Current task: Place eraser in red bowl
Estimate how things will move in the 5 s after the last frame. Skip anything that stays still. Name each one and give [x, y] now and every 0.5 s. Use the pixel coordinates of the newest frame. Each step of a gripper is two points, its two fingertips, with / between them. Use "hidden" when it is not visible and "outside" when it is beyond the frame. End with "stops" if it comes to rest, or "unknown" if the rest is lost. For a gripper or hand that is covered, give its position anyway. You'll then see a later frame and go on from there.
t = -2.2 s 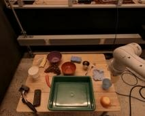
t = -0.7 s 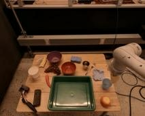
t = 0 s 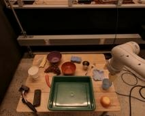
robot's right gripper: [110, 81]/[105, 68] [97, 79]/[88, 66] [91, 80]/[81, 67] [88, 79]/[78, 67] [73, 81]/[60, 73] [72, 81]/[59, 74] [65, 80]/[51, 76] [50, 82]/[35, 83] [45, 87]/[31, 94] [44, 89]/[31, 94] [44, 90]/[30, 95]

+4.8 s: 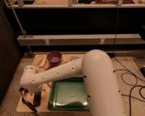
black eraser: [37, 98] [37, 98] [37, 98] [37, 98] [35, 91] [39, 79] [40, 75] [42, 74] [49, 72] [60, 70] [71, 68]
robot's right gripper: [44, 89]/[31, 94] [44, 91]/[30, 96] [44, 92]/[31, 97] [38, 93]/[34, 95] [35, 87]/[33, 88] [39, 72]/[37, 72] [39, 72]/[37, 72] [41, 71]/[40, 71] [48, 68]/[47, 68] [58, 66]/[57, 66] [73, 64]/[72, 64]

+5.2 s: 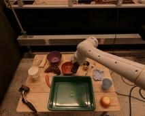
black eraser: [75, 67] [73, 69] [70, 70] [69, 68] [69, 65] stops
robot's right gripper: [76, 63]/[75, 62] [76, 62]/[75, 62] [72, 64]/[71, 64] [69, 63]/[68, 63] [69, 60]/[68, 60] [69, 59]/[68, 59] [70, 60]/[67, 59] stops

